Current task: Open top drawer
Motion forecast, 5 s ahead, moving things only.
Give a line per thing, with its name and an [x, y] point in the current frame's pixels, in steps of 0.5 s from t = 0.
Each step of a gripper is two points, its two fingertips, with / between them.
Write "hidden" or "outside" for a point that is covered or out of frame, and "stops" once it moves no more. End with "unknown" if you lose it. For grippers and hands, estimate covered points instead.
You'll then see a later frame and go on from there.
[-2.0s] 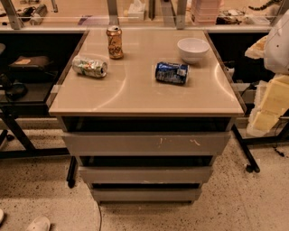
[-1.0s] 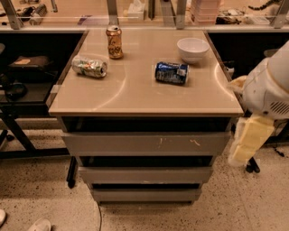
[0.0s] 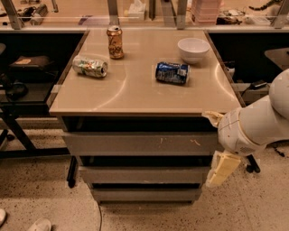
gray top drawer: [146, 139] [146, 139] [146, 139] [146, 139] [146, 139] [146, 139] [146, 139] [146, 139] [146, 143] [146, 148] [146, 149]
robot gripper: [202, 114]/[210, 185] [200, 120]/[207, 188] [198, 127]/[204, 190] [193, 126]/[199, 185] [189, 123]/[193, 180] [185, 122]/[190, 176] [182, 120]/[187, 172] [180, 126]/[182, 162] [180, 136]/[181, 155] [182, 147]/[183, 157] [184, 149]/[184, 160]

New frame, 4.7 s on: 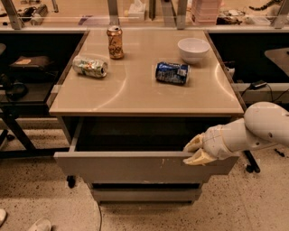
gray top drawer: [146, 150] [146, 149] [146, 148] [146, 147] [146, 148] [146, 152] [146, 155] stops
robot gripper: [183, 150]/[184, 161] [184, 148]/[184, 159] [188, 141]/[191, 172] [191, 136]/[197, 185] [189, 141]/[193, 174] [189, 152]/[190, 167] [191, 159]/[192, 171] [192, 161]/[192, 173] [192, 160]/[192, 173] [195, 148]/[202, 192] [198, 150]/[205, 196]

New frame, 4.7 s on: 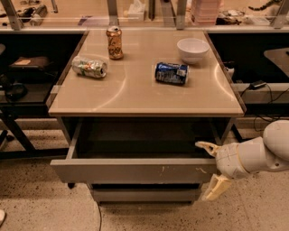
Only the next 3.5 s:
gray top drawer: [146, 154] [146, 158] [146, 161] [146, 164] [146, 168] [146, 171] stops
robot gripper: [196, 144]/[205, 199] [200, 154]/[205, 194] [204, 164]/[206, 189] [206, 172]/[207, 188] [207, 178]/[207, 193] [208, 181]/[208, 199] [207, 177]/[210, 206] [206, 174]/[210, 210]

